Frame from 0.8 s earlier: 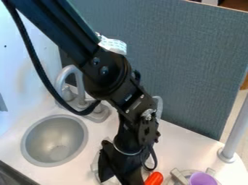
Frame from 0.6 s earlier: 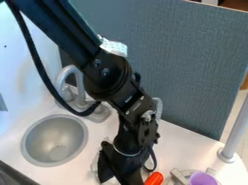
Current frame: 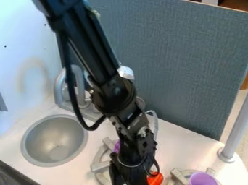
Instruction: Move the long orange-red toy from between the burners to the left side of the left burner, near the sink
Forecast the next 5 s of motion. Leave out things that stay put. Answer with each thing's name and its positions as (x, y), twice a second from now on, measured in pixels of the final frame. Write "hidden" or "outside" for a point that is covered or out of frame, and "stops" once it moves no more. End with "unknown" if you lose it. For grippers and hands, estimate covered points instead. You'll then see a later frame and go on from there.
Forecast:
orange-red toy sausage: (150, 183) (151, 182) (154, 179) (156, 176) (131, 164) (98, 149) (80, 146) (83, 160) (87, 173) (86, 174) (85, 174)

